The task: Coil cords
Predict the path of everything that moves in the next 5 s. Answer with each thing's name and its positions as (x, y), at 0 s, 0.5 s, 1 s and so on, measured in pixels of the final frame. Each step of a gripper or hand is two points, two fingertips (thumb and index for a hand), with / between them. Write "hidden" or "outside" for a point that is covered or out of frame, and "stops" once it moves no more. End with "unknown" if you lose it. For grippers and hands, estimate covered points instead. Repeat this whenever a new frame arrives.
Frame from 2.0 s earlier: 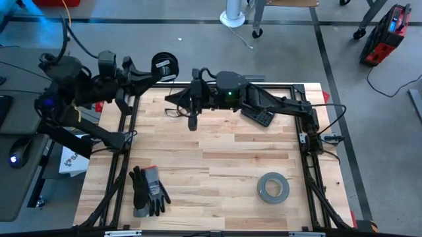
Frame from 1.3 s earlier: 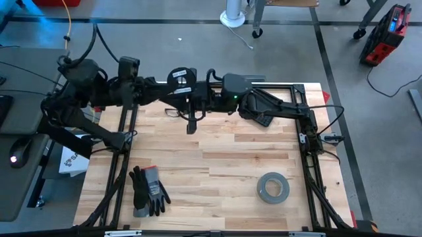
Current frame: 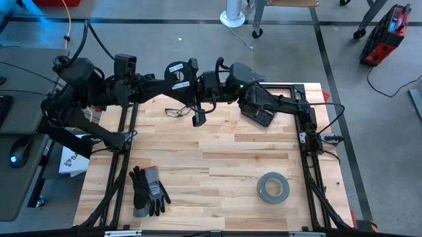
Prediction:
black round cord reel with white labels: (179, 76) (185, 81) (183, 94) (178, 106) (170, 108) (165, 98) (162, 90) (163, 89) (165, 97) (165, 105) (175, 125)
robot's left gripper: (174, 82)/(174, 82) (178, 86)/(178, 86) (183, 95)/(183, 95) (168, 111)/(168, 111) (165, 125)/(165, 125) (164, 113)/(164, 113) (159, 96)/(159, 96) (157, 94)/(157, 94) (159, 102)/(159, 102) (154, 108)/(154, 108) (166, 131)/(166, 131)
robot's right gripper: (163, 93)/(163, 93) (161, 89)/(161, 89) (161, 83)/(161, 83) (161, 85)/(161, 85) (165, 93)/(165, 93) (169, 89)/(169, 89) (172, 82)/(172, 82) (172, 87)/(172, 87) (174, 100)/(175, 93) (191, 114)/(191, 106) (217, 123)/(217, 116)

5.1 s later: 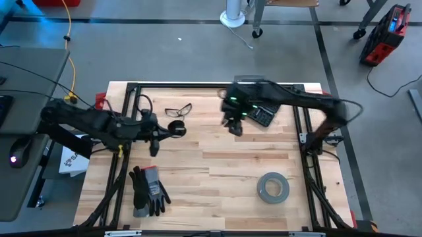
black round cord reel with white labels: (177, 129) (187, 138) (196, 138) (211, 151) (207, 154) (204, 155) stops
robot's left gripper: (171, 133)/(171, 133) (183, 140)/(183, 140) (192, 141)/(192, 141) (206, 152)/(206, 152) (202, 151)/(204, 151) (193, 150)/(196, 151) (188, 139)/(190, 141) (177, 129)/(177, 130) (174, 125)/(174, 125) (175, 134)/(175, 134) (174, 131)/(174, 131)
robot's right gripper: (223, 126)/(224, 120) (235, 127)/(238, 124) (235, 129)/(238, 126) (235, 129)/(238, 126) (235, 129)/(238, 126) (235, 129)/(238, 126) (237, 125)/(240, 121) (249, 123)/(249, 123) (252, 134)/(252, 134) (251, 126)/(251, 126) (254, 128)/(254, 128)

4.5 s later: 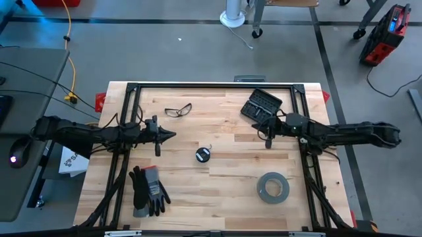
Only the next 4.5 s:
human hand: outside outside outside outside outside outside outside outside (0, 189)/(6, 172) (1, 159)/(11, 144)
robot's left gripper: (175, 134)/(175, 134) (174, 131)/(174, 131) (174, 131)/(174, 131) (164, 124)/(164, 124) (166, 127)/(166, 127) stops
robot's right gripper: (251, 126)/(251, 126) (254, 128)/(254, 128) (255, 126)/(255, 126) (266, 120)/(266, 120) (265, 129)/(265, 129) (265, 134)/(265, 134) (264, 139)/(264, 139) stops

